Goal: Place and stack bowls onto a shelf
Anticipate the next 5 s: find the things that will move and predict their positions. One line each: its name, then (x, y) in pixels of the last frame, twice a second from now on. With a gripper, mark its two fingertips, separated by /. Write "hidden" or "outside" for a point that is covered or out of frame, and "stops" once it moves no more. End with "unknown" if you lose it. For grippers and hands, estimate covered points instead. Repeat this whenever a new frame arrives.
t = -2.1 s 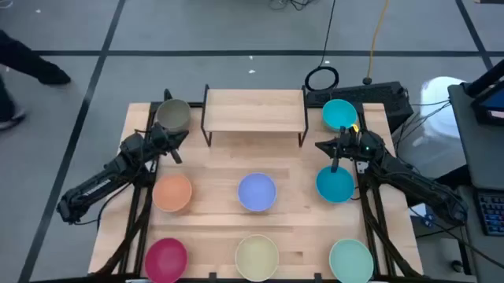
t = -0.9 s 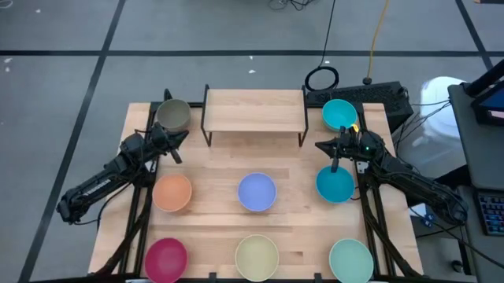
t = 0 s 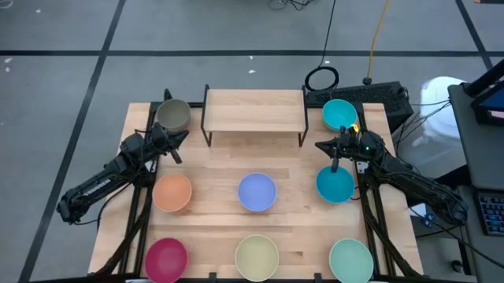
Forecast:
robot's left gripper: (189, 132)/(190, 132) (189, 130)/(189, 131) (172, 123)/(172, 124) (163, 116)/(163, 117) (164, 108)/(165, 108) (167, 110)/(167, 110) (172, 116)/(172, 116) (179, 131)/(179, 132) (191, 147)/(191, 148) (202, 159)/(204, 162) (224, 172)/(228, 176)
robot's right gripper: (315, 145)/(315, 145) (315, 145)/(315, 145) (315, 145)/(315, 145) (315, 145)/(315, 145) (315, 145)/(315, 145) (315, 145)/(315, 145) (315, 145)/(315, 145) (317, 138)/(317, 138) (317, 137)/(318, 136) stops

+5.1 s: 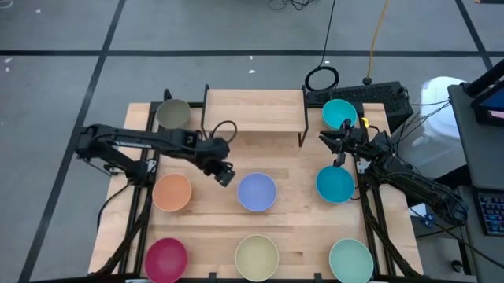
lavender bowl: (257, 192) (257, 192) (256, 192) (256, 192) (256, 192) (253, 190) (246, 174) (232, 130) (225, 100) (225, 101) (226, 105)
robot's left gripper: (225, 173)/(230, 177) (228, 183)/(234, 185) (238, 187)/(243, 189) (237, 184)/(242, 187) (236, 184)/(242, 188) (239, 182)/(240, 182) (235, 166)/(236, 166) (220, 120)/(220, 120) (203, 90)/(203, 90) (211, 96)/(211, 96) (212, 100)/(212, 100)

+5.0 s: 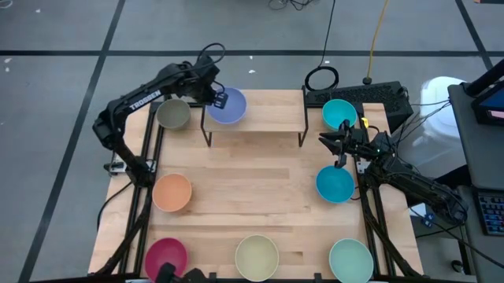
robot's left gripper: (212, 100)/(212, 100) (210, 98)/(211, 98) (211, 97)/(212, 98) (211, 98)/(213, 99) (210, 97)/(215, 100) (209, 81)/(214, 85) (198, 104)/(202, 110) (196, 121)/(198, 127) (196, 125)/(199, 132) stops
robot's right gripper: (318, 139)/(319, 135) (318, 139)/(319, 135) (318, 139)/(319, 135) (318, 139)/(319, 136) (318, 139)/(319, 136) (320, 136)/(321, 132) (341, 136)/(343, 133) (354, 156)/(356, 153) (348, 159)/(350, 156) (346, 165)/(347, 162) (337, 169)/(337, 166)

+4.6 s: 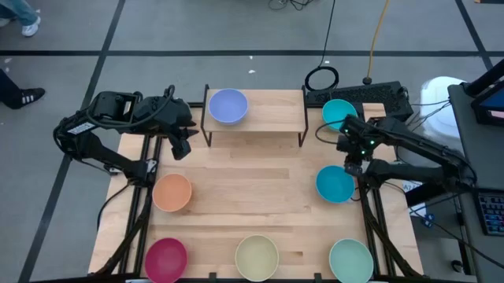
blue bowl: (335, 184) (335, 184) (332, 182) (329, 180) (331, 180) (325, 158) (302, 134) (284, 115) (283, 106) stops
robot's right gripper: (344, 166)/(344, 162) (336, 168)/(336, 165) (332, 166)/(332, 162) (326, 165)/(326, 163) (326, 163)/(326, 163) (327, 141)/(327, 141) (302, 109)/(302, 109) (284, 95)/(284, 95) (286, 85)/(286, 85) (288, 90)/(288, 90) (286, 90)/(286, 90)

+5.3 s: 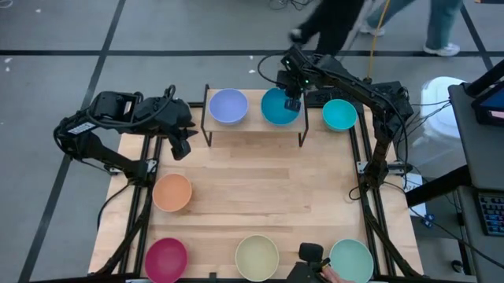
cream bowl: (257, 258) (257, 258) (257, 258) (257, 258) (257, 258) (257, 258) (257, 257) (257, 253) (257, 249) (256, 241) (251, 214)
robot's left gripper: (195, 125)/(198, 132) (192, 126)/(194, 133) (192, 136)/(193, 143) (213, 169)/(215, 175) (228, 207)/(231, 213) (241, 229)/(244, 234) (245, 231)/(248, 236) (246, 235)/(250, 240) (247, 237)/(248, 237) (251, 226)/(251, 227) (246, 197)/(246, 197)
robot's right gripper: (286, 93)/(287, 89) (284, 91)/(285, 86) (292, 89)/(293, 82) (313, 96)/(314, 88) (321, 111)/(321, 103) (320, 115)/(320, 107) stops

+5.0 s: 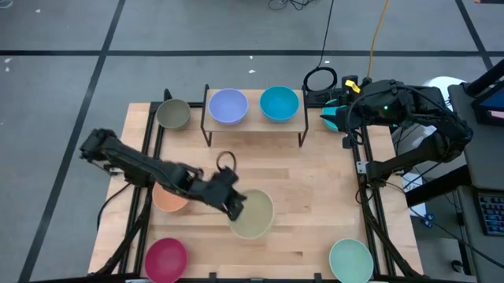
cream bowl: (251, 214) (228, 159) (223, 124) (219, 95) (225, 89) (227, 96) (227, 102) stops
robot's left gripper: (246, 197)/(246, 197) (222, 146)/(222, 146) (206, 98)/(206, 98) (211, 83)/(211, 83) (215, 82)/(215, 82) (217, 89)/(217, 89) (216, 94)/(216, 94) (216, 96)/(217, 96) (216, 96)/(217, 97) (217, 96)/(218, 97) (216, 96)/(220, 99)

